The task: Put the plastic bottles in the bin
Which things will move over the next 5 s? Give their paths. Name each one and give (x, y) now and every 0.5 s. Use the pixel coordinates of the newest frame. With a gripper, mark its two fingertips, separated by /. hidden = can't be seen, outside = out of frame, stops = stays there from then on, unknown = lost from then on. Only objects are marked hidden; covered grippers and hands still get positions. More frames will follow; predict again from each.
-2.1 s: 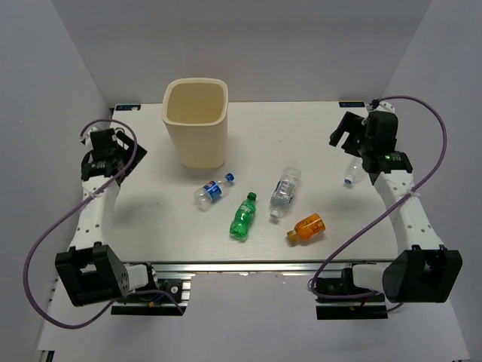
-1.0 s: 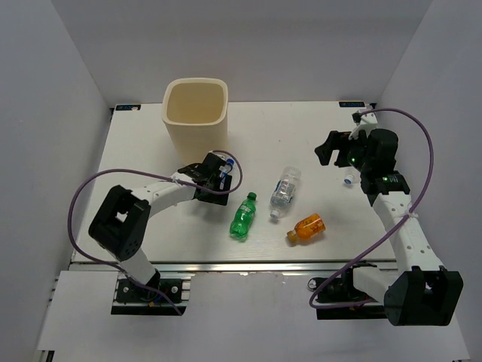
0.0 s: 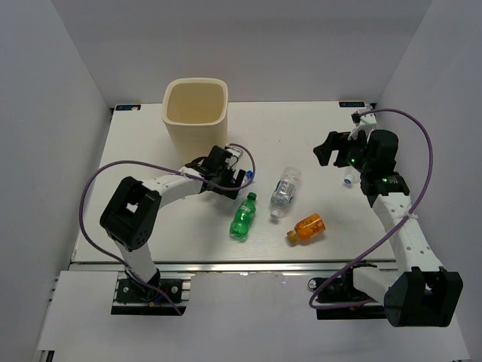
small bottle with blue cap and blue label: (230, 186) (230, 162) (226, 105) (186, 80) hidden hidden hidden hidden hidden hidden hidden
clear unlabelled bottle: (355, 165) (355, 165) (355, 165) (355, 165) (355, 165) (355, 159) (335, 143) (276, 130) (271, 127) (260, 123) (212, 93)
robot's left gripper: (216, 185)/(236, 193) (224, 179)/(238, 186) (231, 122)/(250, 127) (178, 99)/(197, 95) (175, 92)/(202, 87) (172, 105)/(199, 100) (204, 109)/(228, 107) (251, 120)/(270, 122) (261, 116)/(271, 117) (253, 111)/(263, 111) (173, 75)/(186, 69)
robot's right gripper: (315, 148)/(337, 145) (315, 149)/(337, 146) (316, 150)/(339, 147) (337, 155)/(361, 162) (349, 166)/(370, 177) (350, 172)/(362, 178) (332, 148)/(345, 150) (273, 158)/(281, 154) (267, 157)/(274, 152) (263, 160)/(275, 151) (276, 164)/(294, 158)

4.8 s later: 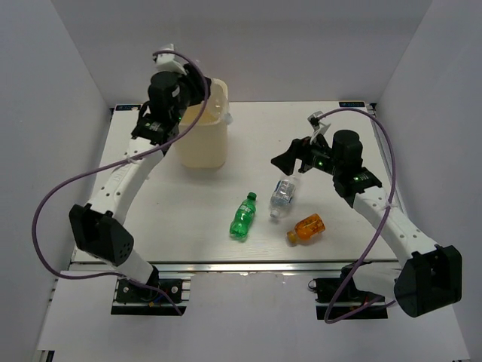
green bottle: (243, 217) (243, 217) (243, 217) (243, 217) (243, 217) (242, 208) (241, 141) (199, 90) (198, 102) (205, 117) (205, 117)
robot's left gripper: (198, 83)/(210, 80) (158, 81)/(174, 74) (168, 90)/(194, 83) (226, 157)/(250, 159) (235, 207)/(256, 211) (237, 206)/(251, 210) (236, 134)/(254, 137) (178, 78)/(197, 75) (175, 81)/(202, 79) (184, 87)/(211, 86) (241, 136)/(263, 144)
robot's right gripper: (272, 159)/(288, 152) (282, 166)/(302, 162) (288, 168)/(308, 165) (307, 173)/(330, 177) (312, 181)/(336, 186) (315, 184)/(339, 189) (313, 183)/(336, 187) (302, 181)/(324, 182) (300, 180)/(322, 181) (306, 174)/(329, 178) (324, 181)/(346, 189)

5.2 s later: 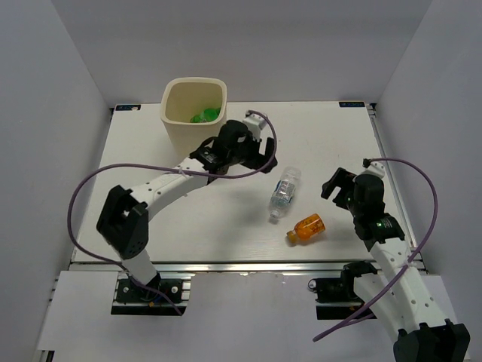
clear water bottle with label and white cap: (284, 194) (284, 194) (282, 186) (279, 137) (212, 71) (195, 90) (199, 118) (197, 119) stops
orange bottle: (307, 228) (307, 228) (307, 228) (307, 228) (307, 228) (307, 228) (303, 222) (295, 204) (286, 185) (283, 180) (280, 170)
robot's left gripper: (257, 154)/(277, 163) (279, 183)/(298, 194) (281, 183)/(292, 190) (273, 133)/(287, 139) (196, 58)/(215, 58) (172, 79)/(193, 76) (171, 80)/(196, 77) (236, 104)/(256, 112) (273, 149)/(287, 159) (280, 161)/(291, 167) (279, 159)/(291, 165)
robot's right gripper: (324, 185)/(347, 193) (323, 191)/(346, 199) (325, 191)/(347, 198) (316, 197)/(336, 206) (313, 216)/(331, 229) (304, 222)/(322, 236) (302, 217)/(314, 227) (288, 197)/(300, 197) (279, 182)/(289, 174) (275, 180)/(284, 170) (273, 179)/(286, 167)

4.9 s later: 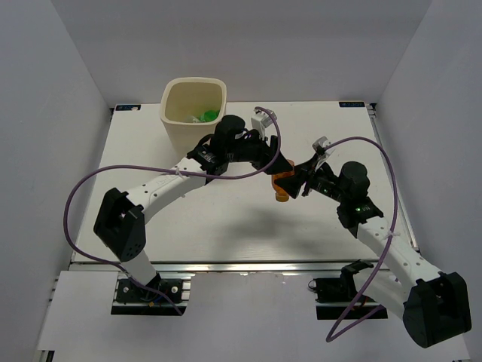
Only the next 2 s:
orange bottle: (283, 179) (270, 143) (186, 74) (184, 107) (182, 118)
robot's left gripper: (281, 160)/(292, 167) (263, 124)/(278, 128) (168, 60)/(185, 55) (164, 75)/(186, 68) (94, 114)/(114, 97)
robot's right gripper: (275, 179)/(285, 169) (274, 181)/(288, 169) (284, 179)/(303, 170) (288, 179)/(308, 172) (302, 172)/(325, 169)

